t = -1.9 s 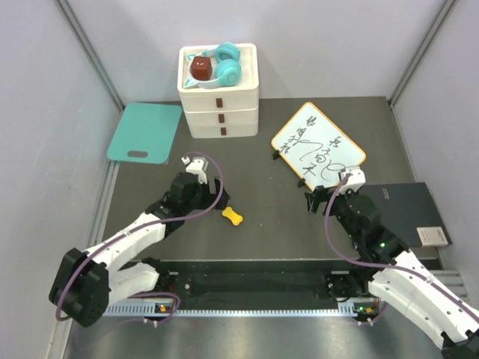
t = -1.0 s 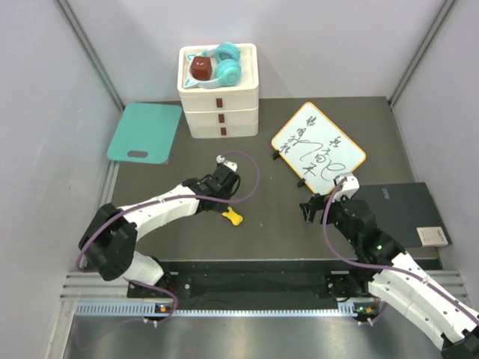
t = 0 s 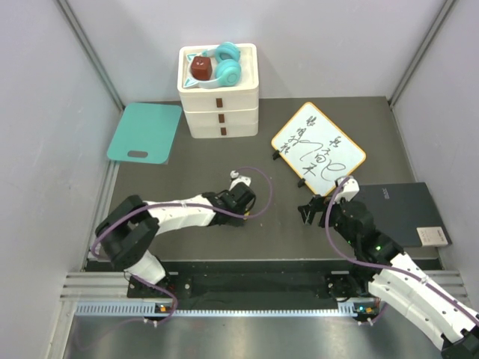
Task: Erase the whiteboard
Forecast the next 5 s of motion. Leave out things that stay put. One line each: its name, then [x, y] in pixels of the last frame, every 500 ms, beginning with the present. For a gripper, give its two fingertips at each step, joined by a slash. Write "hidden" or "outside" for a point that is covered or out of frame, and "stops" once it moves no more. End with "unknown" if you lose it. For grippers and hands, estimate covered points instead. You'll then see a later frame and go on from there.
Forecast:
yellow bone-shaped eraser: [239, 214] [242, 212] [242, 209] [241, 210] [241, 210] [241, 210] [242, 210] [249, 202] [268, 187] [292, 168] [301, 162]
robot's left gripper: [237, 220]/[237, 220] [255, 205]/[255, 205] [243, 180]/[268, 189] [236, 186]/[255, 204] [239, 203]/[254, 219] [238, 205]/[249, 216] [241, 207]/[244, 210] [245, 203]/[247, 205] [270, 186]/[273, 188] [294, 164]/[297, 166] [303, 158]/[307, 160]
robot's right gripper: [300, 206]/[323, 204] [300, 206]/[322, 204] [301, 209]/[323, 207] [301, 210]/[323, 208] [301, 213]/[323, 211] [301, 214]/[324, 212] [302, 214]/[324, 213] [313, 203]/[335, 206] [324, 186]/[341, 190] [341, 185]/[350, 190] [338, 185]/[342, 188]

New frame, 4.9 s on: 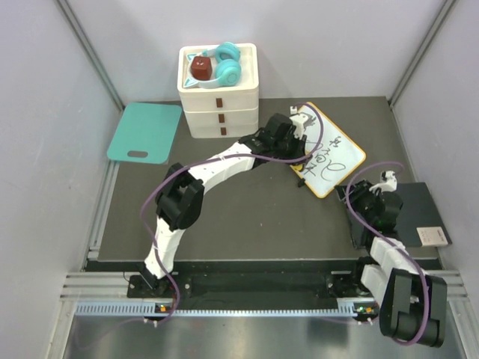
yellow bone-shaped eraser: [301, 162] [304, 158] [308, 158] [321, 163] [322, 164] [308, 157] [308, 156] [327, 165] [344, 162] [352, 160] [336, 154]
yellow-framed whiteboard: [318, 150] [318, 150] [320, 149] [322, 148] [323, 147] [324, 146] stops
robot's left gripper: [302, 159]/[306, 160] [305, 155]/[309, 157] [302, 160]/[306, 161] [324, 165]/[328, 167] [324, 166]/[327, 168] [302, 151]/[306, 152] [306, 158]/[310, 159] [325, 167]/[329, 168] [340, 166]/[344, 168] [351, 157]/[355, 160] [333, 151]/[337, 153]
robot's right gripper: [337, 186]/[342, 188] [334, 183]/[336, 184] [332, 180]/[332, 180] stops

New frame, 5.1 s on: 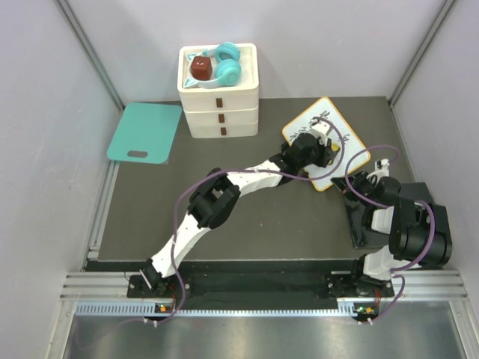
yellow bone-shaped eraser: [332, 153] [330, 161] [334, 166] [319, 151] [311, 137] [306, 149] [293, 143] [286, 130] [284, 133] [281, 135] [297, 140]
yellow-framed whiteboard: [326, 144] [326, 144] [326, 144] [326, 144] [328, 143] [327, 142] [326, 141] [323, 140] [307, 145] [297, 149] [296, 151]
robot's left gripper: [329, 152]/[333, 154] [328, 163]/[332, 165] [331, 167]/[335, 170] [323, 155]/[327, 157] [308, 136]/[312, 138] [314, 146]/[317, 149] [285, 138]/[289, 140] [282, 125]/[286, 127] [281, 129]/[286, 131] [277, 132]/[281, 134] [291, 134]/[294, 137]
robot's right gripper: [333, 179]/[333, 179] [333, 179]/[333, 179] [333, 180]/[333, 180] [333, 179]/[333, 179] [331, 180]/[331, 180] [329, 180]/[329, 180] [326, 181]/[326, 181] [322, 179]/[322, 179] [313, 182]/[313, 182] [308, 189]/[308, 189] [308, 190]/[308, 190]

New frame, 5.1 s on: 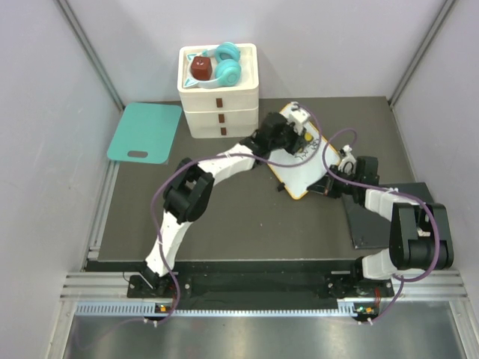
yellow bone-shaped eraser: [304, 141] [322, 163] [279, 140] [298, 149] [310, 156] [280, 145] [264, 147] [267, 145] [278, 141] [287, 134] [290, 126]
robot's left gripper: [304, 141]/[307, 144] [318, 160]/[321, 163] [277, 140]/[280, 142] [292, 146]/[295, 149] [312, 157]/[315, 160] [271, 137]/[275, 138] [265, 145]/[269, 146] [269, 143]/[273, 144] [275, 142]/[279, 143] [288, 131]/[291, 132] [291, 124]/[295, 125]

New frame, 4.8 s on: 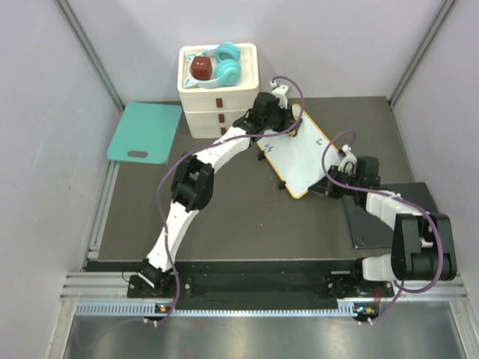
yellow bone-shaped eraser: [295, 126] [279, 125] [283, 123] [298, 116] [289, 110] [291, 115] [297, 116] [297, 110] [300, 117] [300, 119] [305, 124]
robot's left gripper: [293, 124]/[297, 125] [278, 124]/[282, 124] [281, 122]/[285, 123] [309, 114]/[313, 116] [283, 110]/[288, 111] [297, 109]/[301, 110] [294, 114]/[298, 116] [296, 107]/[300, 109] [299, 115]/[302, 117] [299, 117]/[302, 120] [303, 122]/[306, 124]
robot's right gripper: [310, 190]/[310, 190] [309, 190]/[309, 190] [309, 190]/[309, 190] [309, 192]/[309, 192] [307, 194]/[307, 194] [303, 203]/[303, 203] [307, 193]/[315, 192] [309, 199]/[324, 204] [313, 183]/[319, 187] [311, 173]/[314, 175] [310, 173]/[310, 173]

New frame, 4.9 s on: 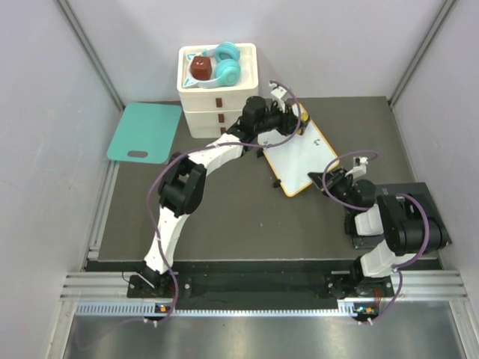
yellow bone-shaped eraser: [303, 123] [323, 136] [326, 127] [318, 132] [309, 111] [295, 111] [293, 110] [295, 115] [294, 113] [289, 113] [271, 136]
robot's left gripper: [302, 121]/[305, 123] [323, 135]/[326, 138] [324, 125]/[328, 128] [316, 130]/[320, 133] [306, 108]/[310, 110] [294, 109]/[298, 110] [292, 110]/[296, 111] [295, 114]/[299, 116] [292, 115]/[296, 117] [291, 109]/[295, 111] [262, 141]/[267, 142]

